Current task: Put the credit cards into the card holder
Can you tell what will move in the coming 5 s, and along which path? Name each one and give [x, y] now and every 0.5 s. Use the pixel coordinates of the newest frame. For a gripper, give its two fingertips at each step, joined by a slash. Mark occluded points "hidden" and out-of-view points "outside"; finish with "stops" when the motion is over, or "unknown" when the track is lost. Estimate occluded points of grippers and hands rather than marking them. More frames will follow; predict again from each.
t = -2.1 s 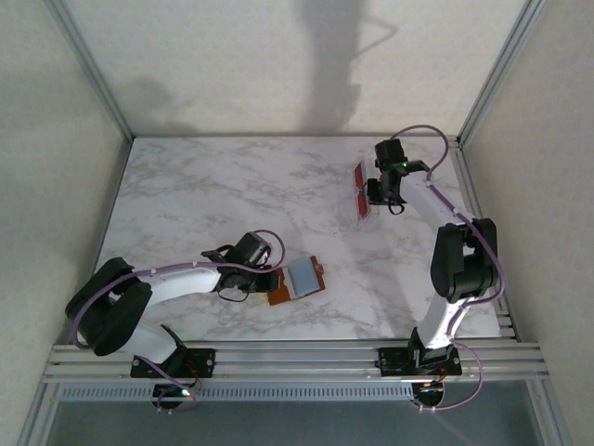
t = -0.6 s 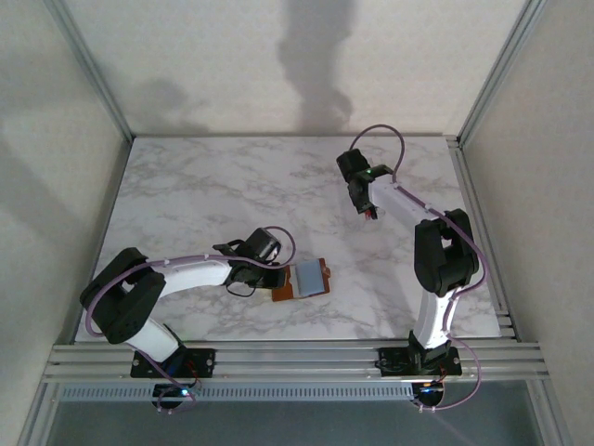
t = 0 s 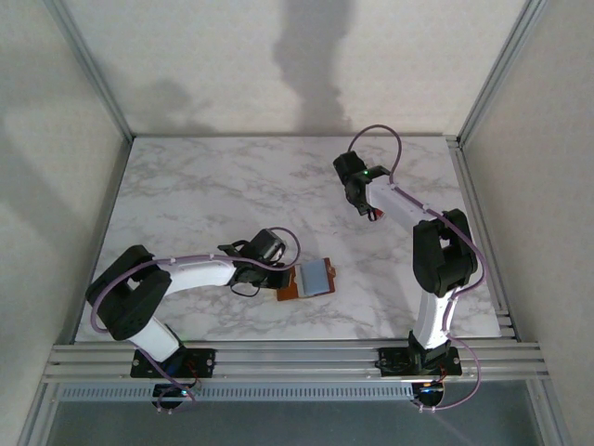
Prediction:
clear plastic card tray: [372, 191] [373, 191] [373, 191] [376, 190] [381, 188] stops
red credit card: [374, 205] [375, 206] [374, 206] [378, 205] hidden hidden hidden [343, 242] [334, 247] [326, 251] [319, 257]
robot's left gripper: [280, 280]/[286, 281] [281, 280]/[288, 281] [282, 280]/[288, 281] [283, 279]/[289, 280] [283, 279]/[289, 280] [286, 279]/[292, 280] [286, 278]/[293, 279] [284, 272]/[294, 274] [312, 254]/[319, 256] [319, 254]/[322, 255] [315, 259]/[315, 259]
robot's right gripper: [382, 199]/[382, 199] [377, 204]/[377, 204] [371, 205]/[392, 199] [382, 205]/[402, 196] [391, 199]/[393, 198] [384, 198]/[384, 198] [377, 200]/[377, 200] [352, 249]/[352, 249] [342, 259]/[342, 259] [336, 259]/[336, 259] [332, 260]/[342, 262]

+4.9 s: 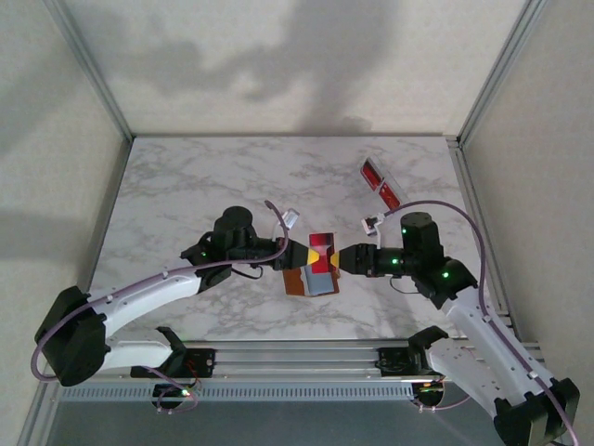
red credit card: [322, 253] [307, 270] [298, 278] stops
robot's left gripper: [317, 256]/[317, 256] [304, 276]/[304, 276] [296, 280]/[296, 280] [296, 278]/[296, 278] [296, 276]/[296, 276] [294, 276]/[294, 276] [295, 276]/[295, 276] [293, 278]/[293, 278] [292, 279]/[292, 279] stops
robot's right gripper: [332, 260]/[340, 261] [340, 273]/[356, 274] [335, 272]/[345, 271] [338, 269]/[339, 269] [338, 272]/[338, 272] stops

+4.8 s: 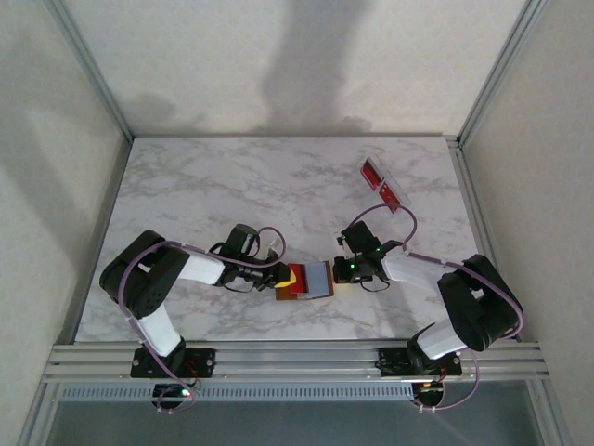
brown leather card holder: [304, 281] [304, 282] [303, 283] [302, 284] [300, 283] [296, 282] [286, 280] [276, 277] [276, 278] [279, 279] [280, 280]
red credit card: [297, 278] [298, 281] [299, 283] [301, 282] [301, 282] [301, 281] [291, 279] [280, 277] [280, 277] [282, 278] [285, 279]
robot's left gripper: [294, 281]/[294, 281] [293, 284]/[293, 284] [298, 286]/[298, 286] [297, 284]/[297, 284] [296, 283]/[296, 283] [295, 282]/[300, 280] [275, 275]/[291, 270] [246, 259]/[265, 249] [246, 274]/[254, 271] [254, 279]/[255, 279] [256, 277]/[256, 277]
robot's right gripper: [337, 276]/[337, 276] [336, 276]/[337, 276] [334, 278]/[334, 278] [335, 279]/[335, 279] [334, 280]/[334, 280] [331, 282]/[333, 282] [325, 275]/[339, 274] [288, 269]/[314, 265] [270, 268]/[302, 265] [276, 273]/[307, 267] [282, 274]/[314, 268]

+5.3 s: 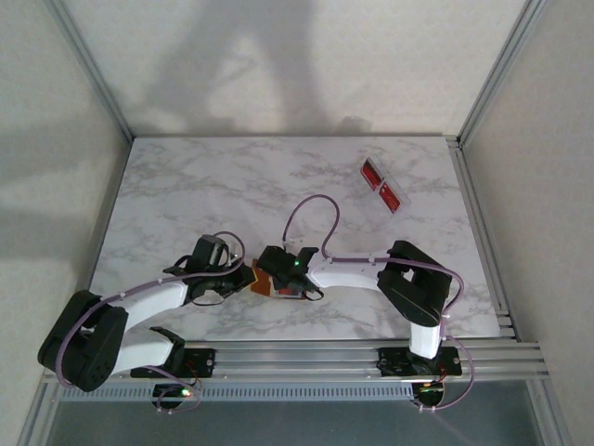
robot's right gripper: [285, 275]/[317, 270] [277, 276]/[310, 271] [279, 280]/[311, 275] [274, 278]/[301, 274] [278, 288]/[293, 287] [278, 288]/[295, 287] [283, 289]/[298, 289] [287, 290]/[300, 290] [290, 290]/[298, 289] [292, 290]/[295, 290] [288, 289]/[292, 289]

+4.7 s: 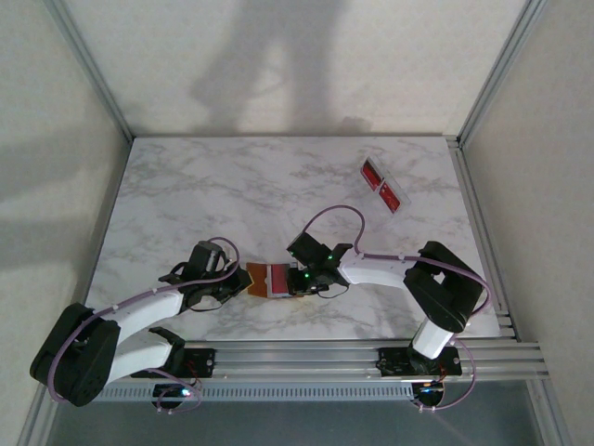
red credit card: [280, 279] [278, 278] [276, 278] [273, 278] [266, 279] [260, 280] stops
robot's left gripper: [251, 281]/[251, 281] [251, 282]/[251, 282] [251, 282]/[251, 282] [251, 282]/[251, 282] [250, 283]/[250, 283] [250, 283]/[250, 283] [250, 283]/[250, 283] [249, 283]/[249, 283] [249, 283]/[249, 283] [231, 279]/[244, 270] [231, 253]/[250, 242]
robot's right gripper: [292, 290]/[295, 290] [285, 288]/[289, 288] [279, 285]/[284, 285] [271, 282]/[276, 282] [268, 282]/[271, 282] [264, 283]/[270, 282] [277, 278]/[291, 274] [277, 279]/[299, 273] [262, 286]/[286, 278] [297, 269]/[322, 263] [362, 211]/[389, 217]

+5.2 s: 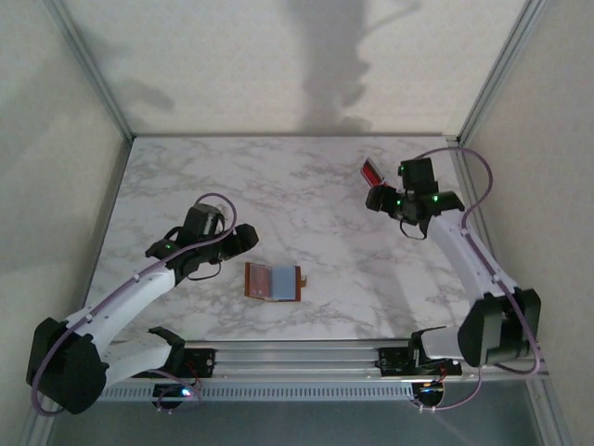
red credit card: [371, 174] [371, 174] [367, 174] [364, 174] [363, 173] [363, 173] hidden hidden hidden hidden [344, 189]
robot's left gripper: [233, 247]/[254, 237] [240, 250]/[254, 245] [243, 247]/[256, 242] [238, 250]/[251, 245] [234, 252]/[247, 246] [230, 250]/[247, 243] [229, 251]/[247, 243] [228, 255]/[246, 247] [227, 254]/[245, 246] [236, 252]/[251, 245] [243, 254]/[253, 249]
robot's right gripper: [373, 201]/[397, 210] [395, 174]/[411, 182] [382, 179]/[389, 183] [372, 182]/[377, 184] [375, 166]/[382, 169] [357, 175]/[379, 171] [370, 169]/[385, 162] [380, 163]/[382, 161] [379, 164]/[379, 164] [382, 155]/[382, 155] [340, 195]/[340, 195]

